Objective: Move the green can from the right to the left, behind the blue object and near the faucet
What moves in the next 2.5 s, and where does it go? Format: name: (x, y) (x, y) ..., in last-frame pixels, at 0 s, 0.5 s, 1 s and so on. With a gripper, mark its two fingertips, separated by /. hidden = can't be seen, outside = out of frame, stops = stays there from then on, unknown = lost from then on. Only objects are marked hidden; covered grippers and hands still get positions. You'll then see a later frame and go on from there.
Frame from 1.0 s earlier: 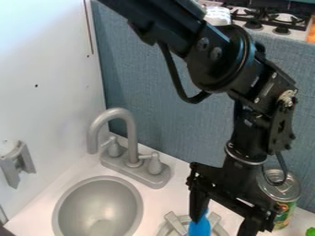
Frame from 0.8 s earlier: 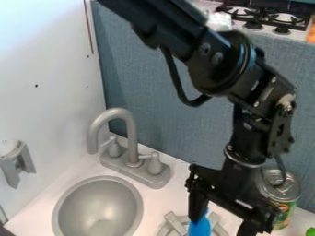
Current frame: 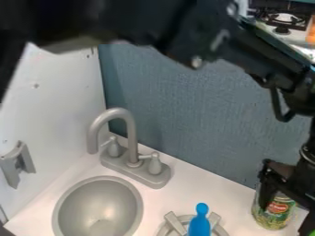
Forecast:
green can: (276, 200) (276, 200) (277, 200) (277, 199) (254, 199) (211, 187)
black robot gripper: (263, 210)/(302, 234) (272, 206)/(307, 230) (278, 197)/(311, 218) (281, 191)/(311, 213) (249, 192)/(276, 214) (200, 181)/(228, 198)

